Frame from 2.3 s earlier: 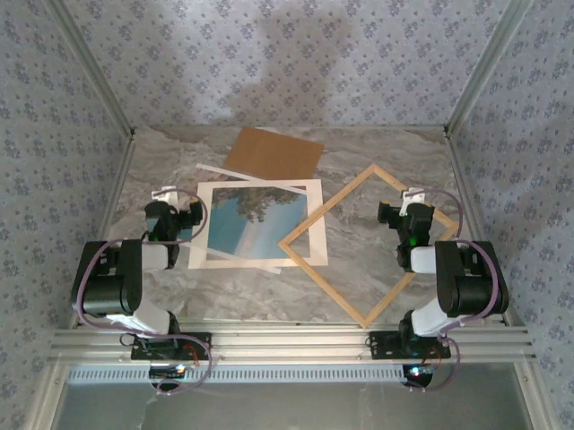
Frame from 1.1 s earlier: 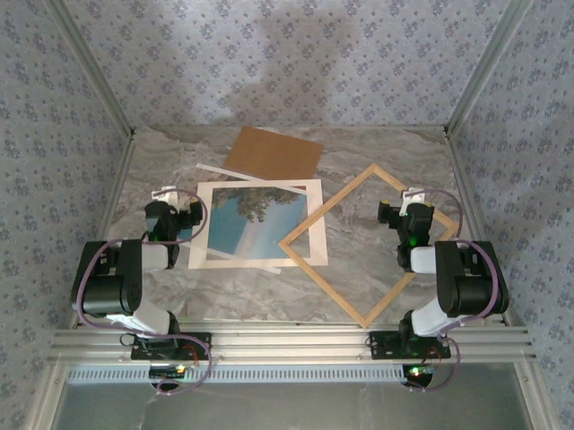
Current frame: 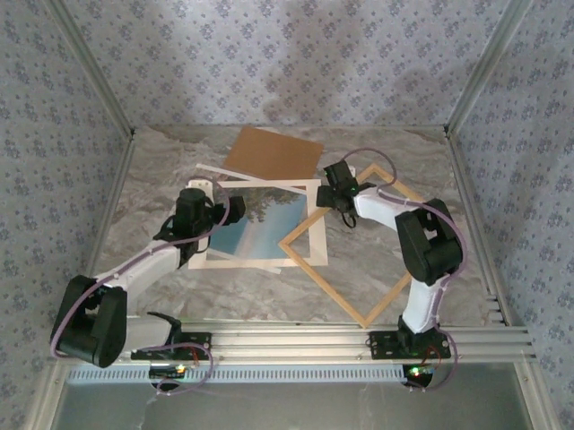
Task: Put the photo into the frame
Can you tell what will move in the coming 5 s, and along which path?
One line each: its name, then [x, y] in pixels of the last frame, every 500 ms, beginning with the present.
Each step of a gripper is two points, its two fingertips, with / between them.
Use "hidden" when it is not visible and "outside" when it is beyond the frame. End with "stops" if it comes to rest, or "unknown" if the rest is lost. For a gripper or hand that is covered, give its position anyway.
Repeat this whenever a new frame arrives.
wooden picture frame: [370, 237] [370, 237] [375, 236] [379, 229] [384, 222] [388, 215] [390, 211] [391, 206] [393, 202] stops
robot's left gripper: [213, 202]/[239, 199] [211, 205]/[238, 202] [210, 206]/[237, 203] [220, 206]/[247, 203] [220, 212]/[246, 207] [212, 209]/[239, 203] [209, 211]/[235, 203] [208, 214]/[235, 207] [200, 214]/[225, 203] [204, 219]/[229, 208] [205, 224]/[228, 212]
robot's right gripper: [325, 197]/[350, 199] [324, 198]/[346, 201] [332, 197]/[345, 200] [334, 194]/[343, 194] [336, 191]/[346, 190] [332, 194]/[347, 193] [341, 197]/[348, 196] [334, 201]/[345, 199] [299, 200]/[320, 201] [294, 213]/[312, 220] [293, 211]/[308, 219]

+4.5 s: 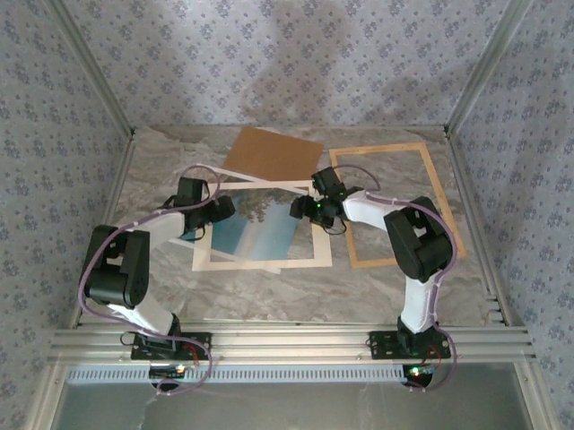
clear plastic sheet: [261, 223] [261, 223] [261, 223] [262, 221] [261, 202] [273, 188] [281, 185] [286, 186] [287, 185] [288, 182] [287, 177]
robot's left gripper: [204, 219]/[229, 208] [205, 224]/[228, 212] [205, 224]/[228, 213] [206, 225]/[229, 214] [201, 202]/[225, 191] [220, 136]/[245, 152] [240, 133]/[255, 163] [259, 139]/[264, 160] [265, 154]/[266, 161] [261, 162]/[261, 163] [252, 155]/[252, 156]
robot's right gripper: [294, 214]/[312, 220] [293, 211]/[308, 219] [289, 209]/[300, 216] [292, 209]/[294, 211] [294, 191]/[294, 191] [313, 162]/[313, 162] [323, 168]/[323, 167] [322, 170]/[323, 170] [326, 163]/[326, 163] [320, 159]/[324, 151] [347, 155]/[374, 148]

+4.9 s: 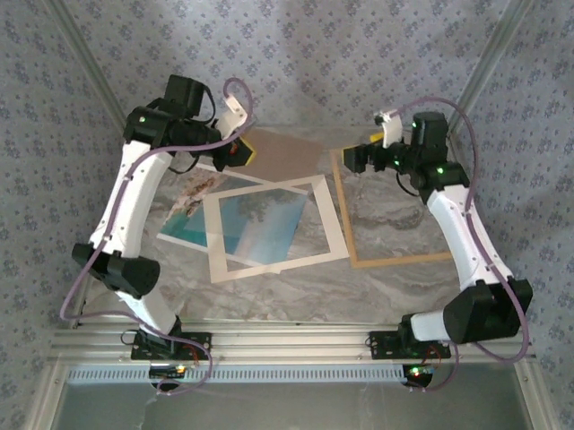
clear plastic sheet: [289, 179] [282, 170] [276, 161] [271, 149] [273, 142] [276, 143] [300, 159] [355, 190] [380, 199] stops
robot's left gripper: [254, 155]/[254, 156] [248, 149]/[249, 149] [249, 146]/[250, 146] [234, 130]/[234, 130] [225, 127]/[226, 127] [229, 131]/[229, 131] [229, 140]/[234, 140] [217, 185]/[234, 181] [230, 189]/[247, 185] [232, 192]/[249, 188] [251, 199]/[271, 198]
robot's right gripper: [343, 151]/[369, 140] [322, 168]/[342, 160] [307, 162]/[317, 152] [315, 157]/[318, 150] [321, 154]/[322, 150] [321, 151]/[321, 150] [327, 152]/[327, 151] [363, 176]/[363, 176] [396, 189]/[397, 189] [405, 188]/[405, 188] [407, 190]/[407, 190]

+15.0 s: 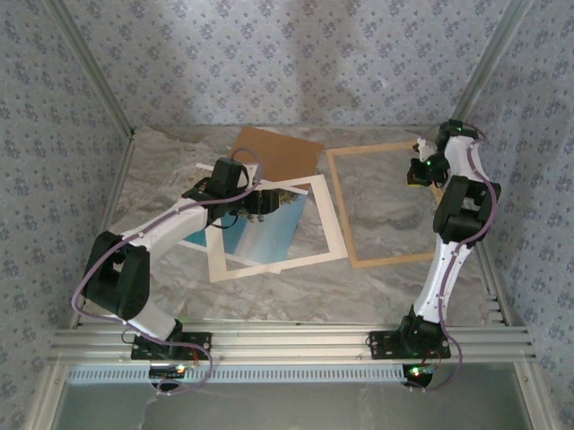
clear plastic sheet: [384, 198] [384, 198] [384, 198] [384, 198] [384, 198] [384, 198] [385, 198] [387, 194] [400, 183] [407, 177] [402, 177]
robot's left gripper: [258, 201]/[277, 201] [258, 201]/[277, 201] [258, 201]/[277, 201] [258, 201]/[277, 201] [258, 201]/[277, 201] [258, 203]/[277, 203] [258, 203]/[277, 203] [276, 207]/[296, 211] [322, 212]/[342, 220] [336, 219]/[355, 230] [320, 223]/[335, 232]
robot's right gripper: [409, 184]/[409, 184] [404, 184]/[405, 184] [403, 186]/[403, 186] [406, 185]/[406, 186] [409, 188]/[410, 188] [410, 187]/[410, 187] [410, 189]/[411, 189] [403, 168]/[403, 168] [420, 136]/[420, 136] [430, 120]/[430, 120] [425, 122]/[425, 122]

